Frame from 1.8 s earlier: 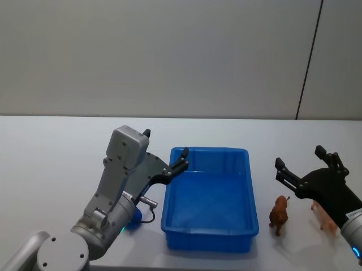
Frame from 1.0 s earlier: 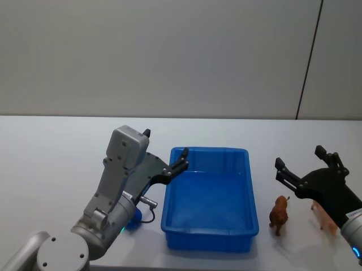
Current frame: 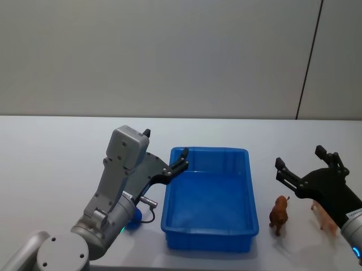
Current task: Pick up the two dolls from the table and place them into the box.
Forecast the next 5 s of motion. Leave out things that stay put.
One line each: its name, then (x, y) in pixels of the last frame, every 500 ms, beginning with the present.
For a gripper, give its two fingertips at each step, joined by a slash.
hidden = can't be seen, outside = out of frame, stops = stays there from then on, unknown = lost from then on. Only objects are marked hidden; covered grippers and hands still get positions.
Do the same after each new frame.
pink toy pig: (325, 212) (325, 212) (325, 212) (325, 212) (325, 212) (325, 212) (326, 206) (322, 183) (291, 167) (246, 165) (233, 195)
robot's right gripper: (277, 163)/(314, 151) (291, 166)/(329, 154) (308, 180)/(346, 169) (313, 200)/(350, 189) (309, 216)/(344, 206) (306, 223)/(334, 216) (316, 218)/(329, 215) (316, 194)/(329, 191) (290, 170)/(302, 165) (238, 178)/(250, 171) (211, 195)/(233, 182)

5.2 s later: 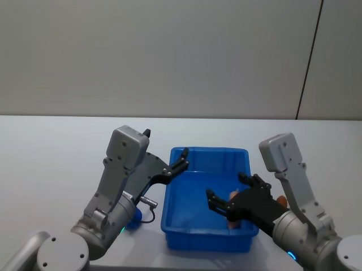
brown toy animal: (279, 215) (279, 215) (279, 215) (279, 215) (279, 215) (279, 215) (277, 213) (276, 203) (275, 177) (260, 157) (233, 162)
robot's right gripper: (208, 195)/(237, 179) (233, 187)/(268, 172) (268, 198)/(304, 185) (275, 213)/(310, 200) (267, 223)/(300, 209) (264, 226)/(297, 213) (262, 223)/(286, 214) (266, 216)/(280, 211) (270, 190)/(285, 184) (248, 162)/(263, 155) (219, 172)/(234, 164)

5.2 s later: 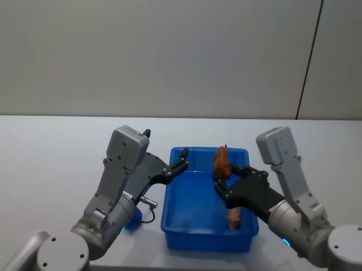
brown toy animal: (222, 164) (207, 210) stops
robot's left gripper: (146, 131)/(182, 148) (146, 131)/(182, 148) (146, 131)/(182, 148) (146, 131)/(182, 149) (137, 137)/(174, 156) (113, 164)/(151, 180) (104, 189)/(140, 203) (102, 191)/(135, 206) (105, 192)/(135, 206) (112, 194)/(140, 209) (120, 198)/(145, 212)
robot's right gripper: (214, 178)/(228, 170) (202, 192)/(229, 175) (221, 182)/(253, 164) (253, 181)/(286, 164) (264, 181)/(297, 165) (268, 181)/(301, 165) stops

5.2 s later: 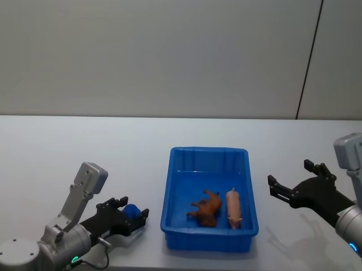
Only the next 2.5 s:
round blue toy: (131, 217) (131, 215) (132, 211) (134, 193) (143, 174) (162, 154)
robot's left gripper: (124, 199)/(144, 211) (133, 199)/(142, 205) (136, 198)/(142, 202) (139, 188)/(143, 190) (144, 160)/(147, 162) (169, 142)/(172, 145)

